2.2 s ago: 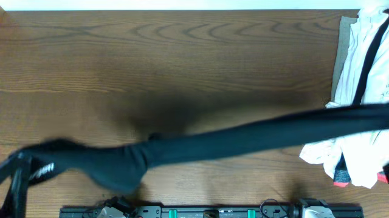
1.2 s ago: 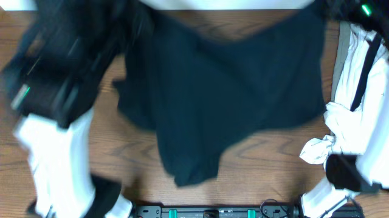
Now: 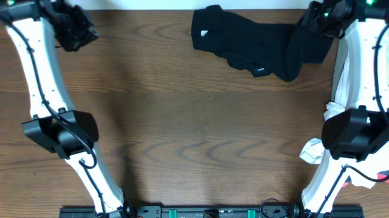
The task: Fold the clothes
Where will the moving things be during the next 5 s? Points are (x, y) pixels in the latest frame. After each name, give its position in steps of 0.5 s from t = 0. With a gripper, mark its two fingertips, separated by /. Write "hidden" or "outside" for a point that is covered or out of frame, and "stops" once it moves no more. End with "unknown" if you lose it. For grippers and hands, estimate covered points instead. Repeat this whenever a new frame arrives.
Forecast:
robot's left gripper: (99, 35)/(100, 35) (182, 42)/(184, 42) (232, 60)/(239, 58) (250, 73)/(260, 69) (248, 75)/(258, 72) (251, 72)/(261, 69) (256, 71)/(262, 70) (257, 73)/(267, 70) (266, 82)/(275, 76) (261, 75)/(268, 70) (250, 67)/(256, 63)

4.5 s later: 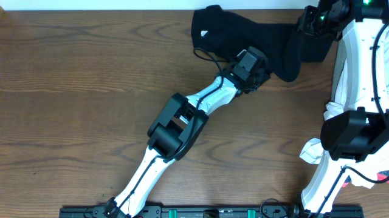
black polo shirt: (259, 44) (259, 44) (259, 44) (258, 46) (254, 48) (251, 50) (251, 50) (251, 50) (249, 49) (242, 50) (218, 78)
robot's left gripper: (261, 75)/(268, 70) (250, 67)/(256, 63) (251, 66)/(251, 66) (227, 63)/(227, 63) (188, 48)/(188, 47) (187, 61)/(203, 62) (201, 66)/(214, 73) (203, 69)/(215, 78) (209, 75)/(209, 76) (180, 47)/(181, 47) (123, 39)/(124, 39)
robot's right gripper: (301, 29)/(301, 29) (301, 30)/(301, 30) (302, 30)/(302, 30) (302, 30)/(302, 30) (302, 25)/(302, 25) (307, 23)/(307, 23) (307, 23)/(307, 23) (307, 23)/(307, 23) (308, 23)/(308, 23) (310, 24)/(310, 24) (341, 32)/(341, 32)

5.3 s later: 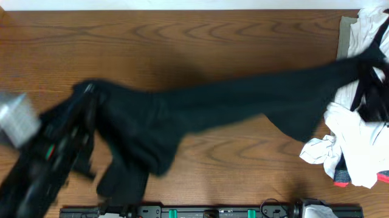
black polo shirt: (194, 116) (208, 91) (222, 67) (202, 32) (198, 39) (203, 63) (204, 73) (205, 78) (207, 82) stops
robot's left gripper: (88, 85)/(89, 85) (80, 93)/(81, 93) outside outside (114, 70)/(115, 69) (124, 93)/(125, 93) (132, 114)/(133, 113) (133, 131)/(133, 131) (124, 131)/(137, 126) (120, 85)/(135, 79) (114, 85)/(127, 77)
robot's right gripper: (366, 63)/(366, 63) (366, 76)/(366, 76) outside outside (290, 54)/(290, 54) (285, 93)/(285, 93) (293, 107)/(293, 107) (296, 113)/(296, 113) (288, 111)/(307, 114) (282, 94)/(312, 99) (282, 94)/(312, 99)

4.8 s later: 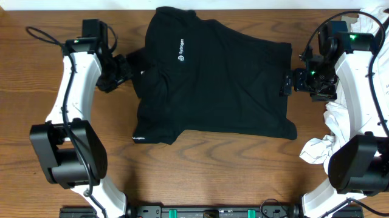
robot's left gripper: (117, 84)/(130, 77) (121, 92)/(131, 85) (124, 92)/(134, 84) (127, 89)/(136, 81) (129, 89)/(139, 81) (130, 90)/(139, 82) (131, 88)/(137, 82) (132, 89)/(138, 83) (137, 88)/(138, 86) (128, 88)/(128, 88) (102, 86)/(105, 84)

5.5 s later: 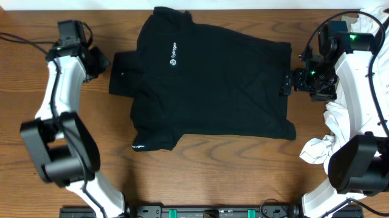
black polo shirt: (202, 83) (202, 83) (202, 83) (202, 83) (202, 83) (202, 83) (202, 83) (201, 83) (197, 85) (193, 86) (189, 87)
robot's left gripper: (97, 66)/(98, 65) (132, 69)/(132, 69) (130, 84)/(131, 84) (119, 91)/(120, 91) (107, 94)/(108, 94) (105, 69)/(105, 69) (133, 78)/(133, 78) (129, 88)/(130, 88) (122, 92)/(123, 92) (116, 95)/(123, 92) (106, 100)/(130, 89)

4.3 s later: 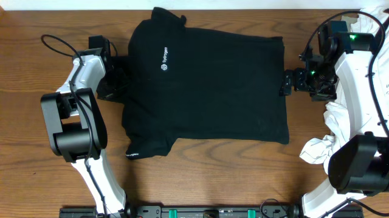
black polo shirt: (194, 85) (191, 86) (187, 87) stops
robot's left gripper: (119, 94)/(119, 94) (106, 100)/(130, 89) (106, 100)/(130, 89) (106, 99)/(129, 88) (84, 69)/(112, 53) (80, 102)/(111, 84) (83, 122)/(116, 107) (79, 139)/(114, 123) (91, 143)/(123, 128) (98, 145)/(128, 131) (100, 148)/(130, 134)
robot's right gripper: (282, 94)/(312, 99) (282, 94)/(312, 99) (282, 93)/(312, 98) (282, 93)/(312, 98) (282, 93)/(312, 98) (281, 87)/(311, 91) (269, 88)/(295, 94) (272, 104)/(301, 108) (283, 142)/(316, 151) (273, 139)/(297, 149) (269, 139)/(288, 148)

